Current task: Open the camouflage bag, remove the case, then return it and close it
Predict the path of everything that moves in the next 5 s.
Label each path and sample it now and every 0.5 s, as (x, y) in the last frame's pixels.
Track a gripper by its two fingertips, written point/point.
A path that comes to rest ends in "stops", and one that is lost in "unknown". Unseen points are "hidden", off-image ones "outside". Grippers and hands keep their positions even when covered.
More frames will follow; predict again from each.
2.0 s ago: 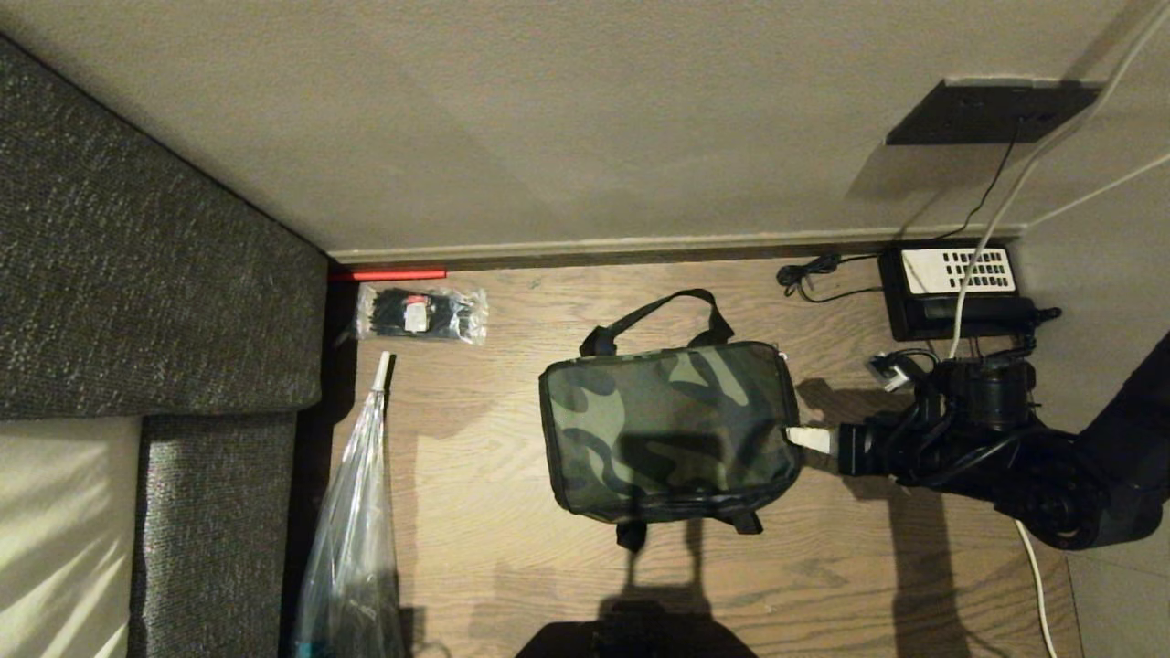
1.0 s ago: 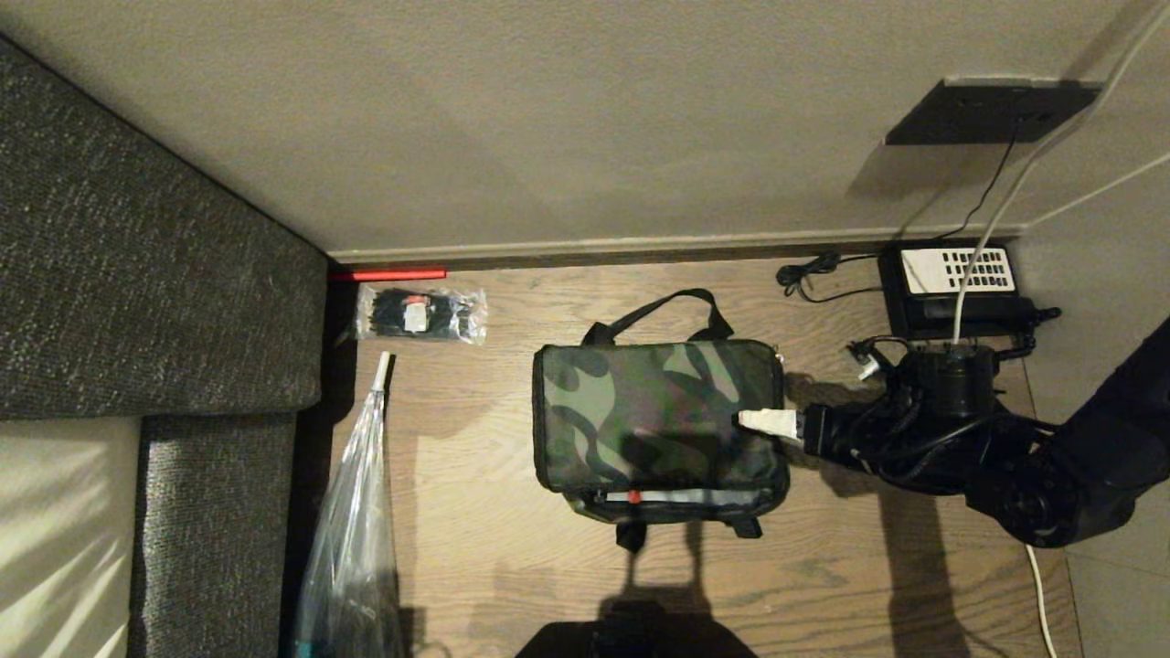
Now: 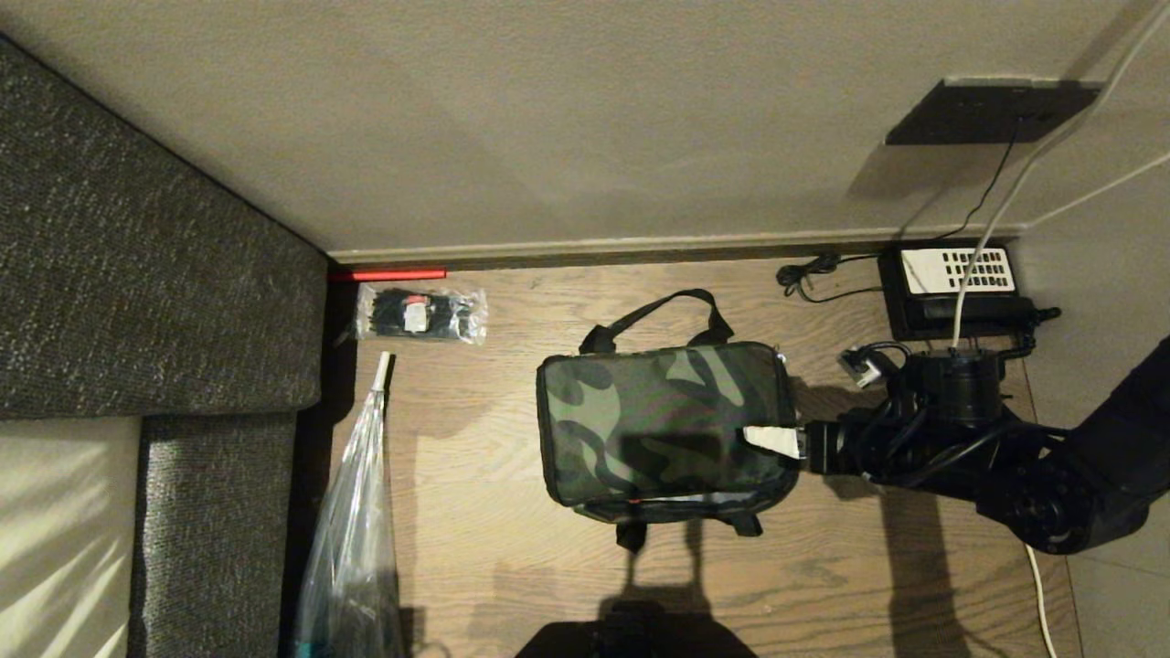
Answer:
robot's right gripper: (742, 417)/(790, 411) (738, 435)/(788, 428) (712, 411)/(761, 425) (708, 368)/(752, 397) (726, 433)/(778, 428) (738, 441)/(792, 432) (741, 449)/(795, 441) (717, 427)/(769, 436) (711, 369)/(756, 397) (716, 312)/(753, 355) (733, 263)/(759, 322)

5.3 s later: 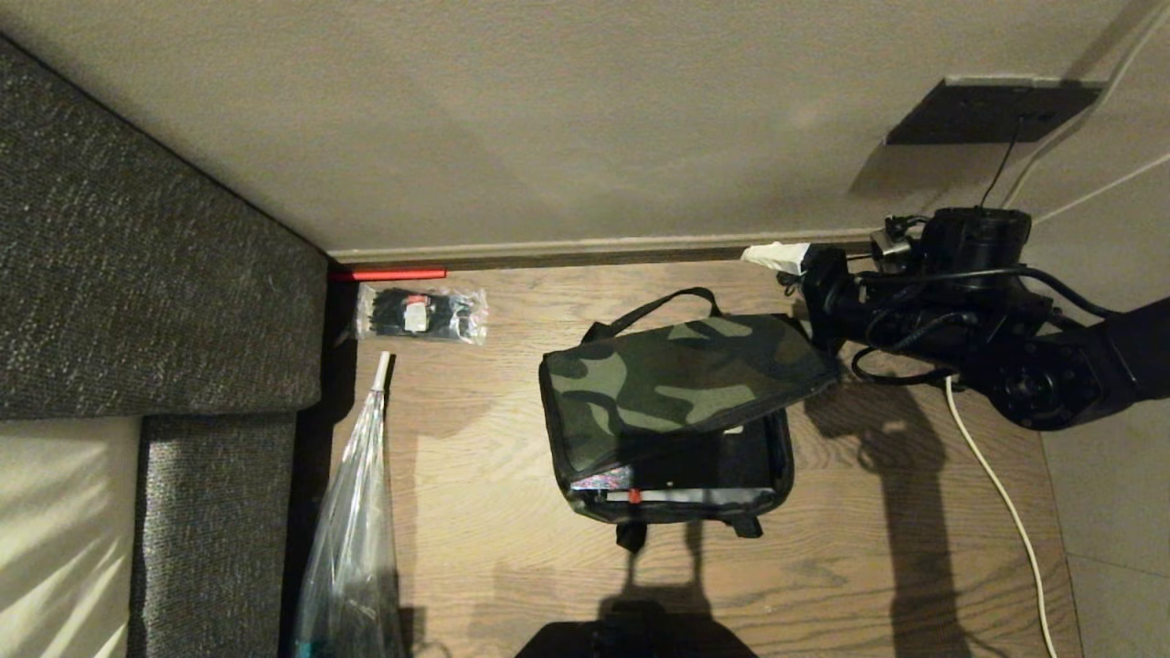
robot's right gripper: (746, 229)/(767, 292) (769, 177)/(785, 242) (754, 255)/(788, 296) (751, 434)/(815, 395) (745, 466)/(816, 406) (707, 441)/(769, 372) (658, 467)/(701, 397) (674, 446)/(705, 379) (673, 453)/(700, 390) (663, 433)/(696, 373) (681, 414)/(712, 358)

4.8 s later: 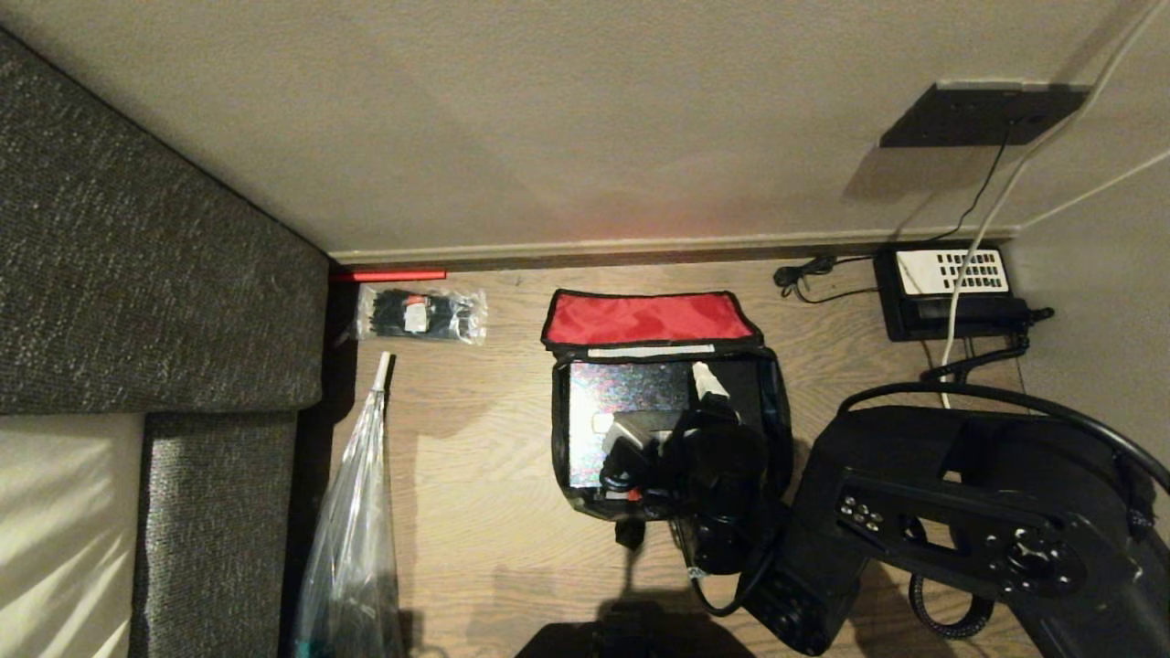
robot's right gripper: (674, 420)/(704, 362) (686, 425)/(713, 367) (683, 410)/(716, 357) (679, 412)/(710, 367) (677, 413)/(684, 403) (670, 397)/(676, 389) (663, 412)/(678, 387) (654, 434)/(668, 392) (652, 435)/(662, 392) (655, 431)/(670, 382) (656, 424)/(674, 374)

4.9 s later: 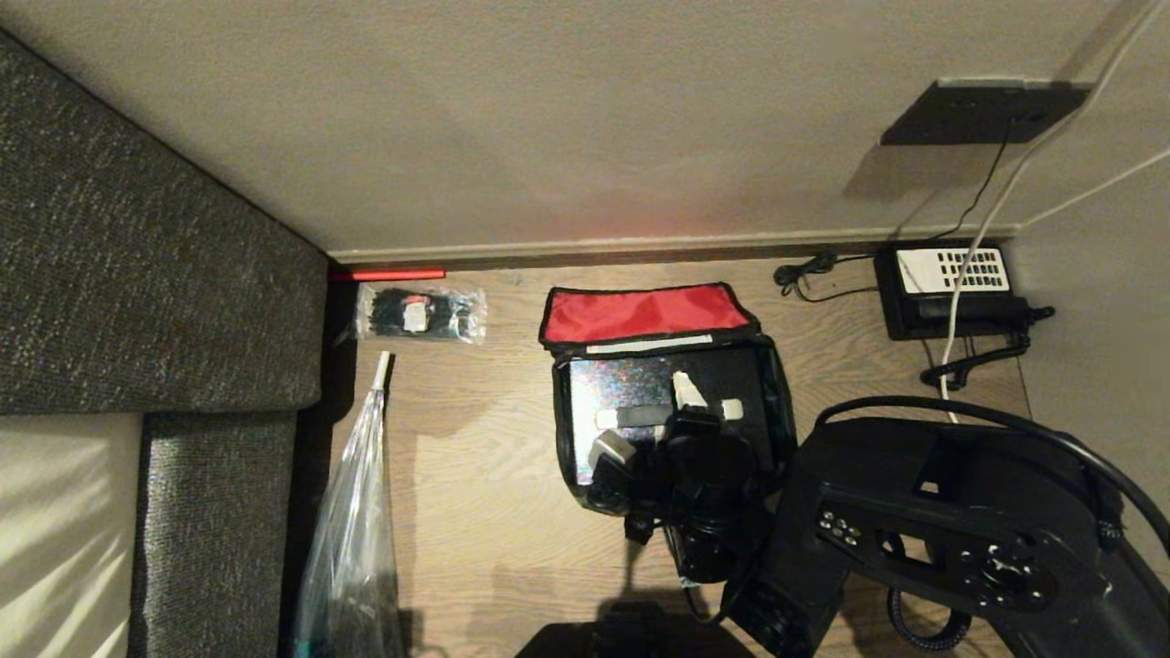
robot's right gripper: (654, 426)/(671, 375) (658, 428)/(675, 377) (657, 432)/(675, 377) (660, 433)/(680, 376) (660, 439)/(677, 382) (650, 417)/(661, 363) (676, 393)/(678, 340) (675, 370)/(684, 318) (674, 368)/(684, 318) (681, 365)/(690, 325) (685, 351)/(687, 345)

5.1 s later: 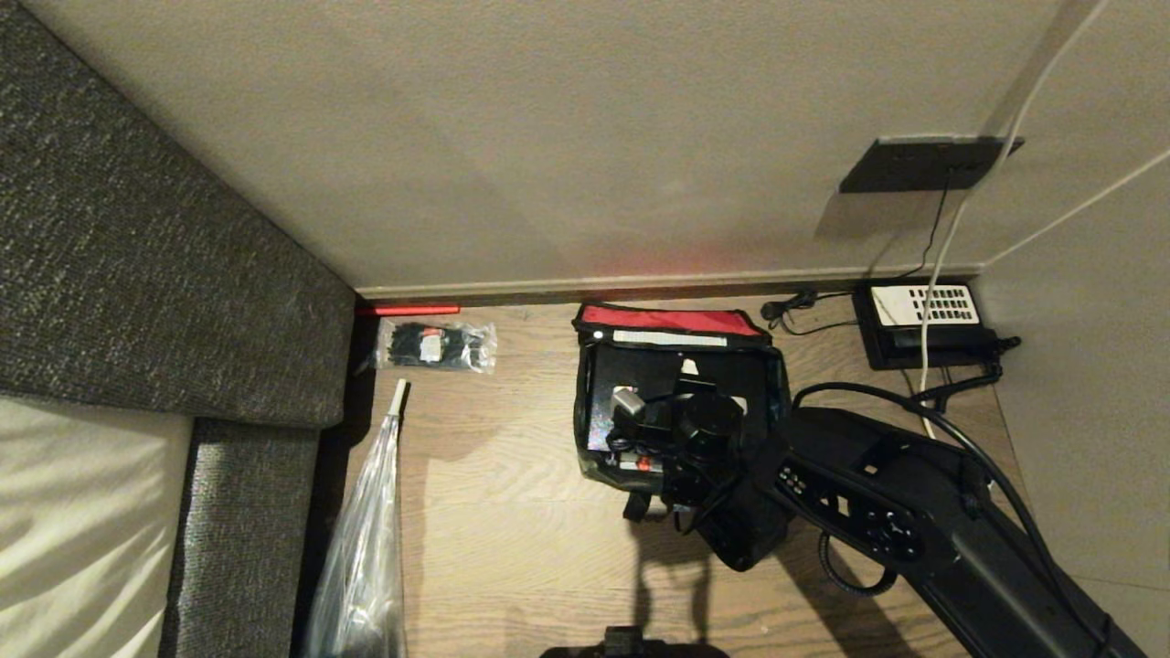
camouflage bag: (680, 404) (677, 394) (645, 372) stops
black case with handle: (678, 411) (677, 392) (653, 351) (678, 359) (794, 370) (911, 381) (990, 390) (967, 392) (905, 389) (871, 394) (854, 402)
robot's right gripper: (685, 349)/(686, 344) (690, 319)/(692, 313) (656, 263)/(659, 255) (669, 252)/(672, 243) (814, 251)/(819, 241) (1039, 259)/(1049, 249) (1144, 317)/(1155, 308) (1079, 321)/(1087, 313) (978, 322)/(984, 316) (900, 345)/(905, 340) (872, 369)/(890, 349)

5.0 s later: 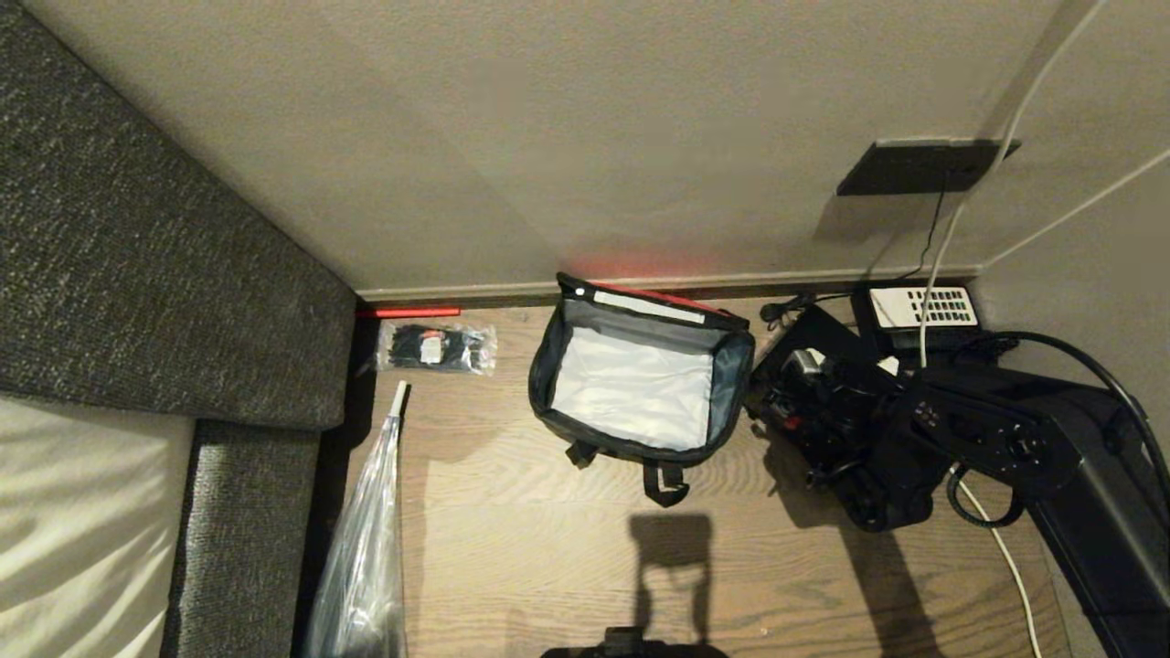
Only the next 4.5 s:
robot's right gripper: (872, 369)/(890, 349) (851, 393)/(881, 352) (856, 371)/(881, 340) (997, 331)/(1000, 329) outside outside outside stops

